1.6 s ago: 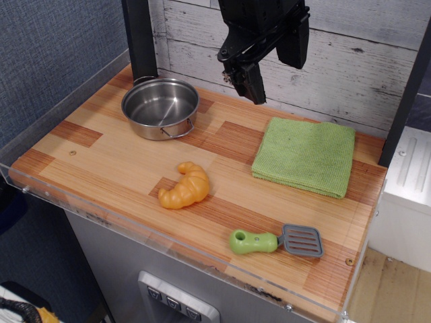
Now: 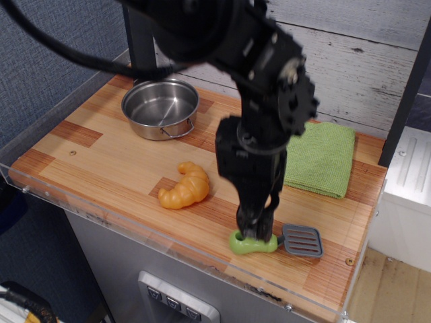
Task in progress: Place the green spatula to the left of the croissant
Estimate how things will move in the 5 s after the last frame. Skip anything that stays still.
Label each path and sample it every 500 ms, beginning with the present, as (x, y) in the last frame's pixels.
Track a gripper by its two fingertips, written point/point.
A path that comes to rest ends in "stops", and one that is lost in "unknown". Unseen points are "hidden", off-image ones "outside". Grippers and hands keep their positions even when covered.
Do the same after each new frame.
green-handled spatula with gray blade: (277, 242) (277, 242) (277, 243) (276, 240) (256, 204) (201, 160) (133, 139) (100, 138) (92, 147) (89, 152) (90, 156)
black robot gripper: (258, 240)/(266, 206) (258, 259)/(265, 224) (258, 267)/(264, 239) (260, 255)/(263, 241) (238, 218)/(242, 205) (180, 175)/(187, 164) (116, 155)/(124, 143) (85, 151)/(93, 140) (78, 159)/(87, 148) (77, 166)/(87, 150) (80, 171)/(92, 146)

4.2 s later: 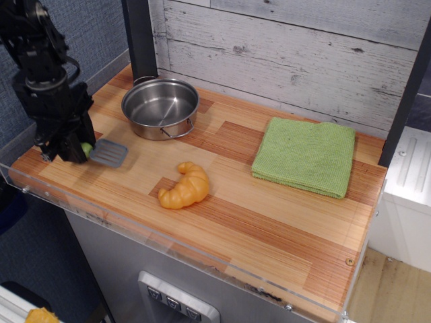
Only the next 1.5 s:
green-handled spatula with gray blade: (88, 150) (89, 154) (90, 158) (90, 159)
black robot gripper: (75, 162)/(84, 151) (78, 168)/(89, 148) (81, 173)/(94, 145) (80, 161)/(96, 128)

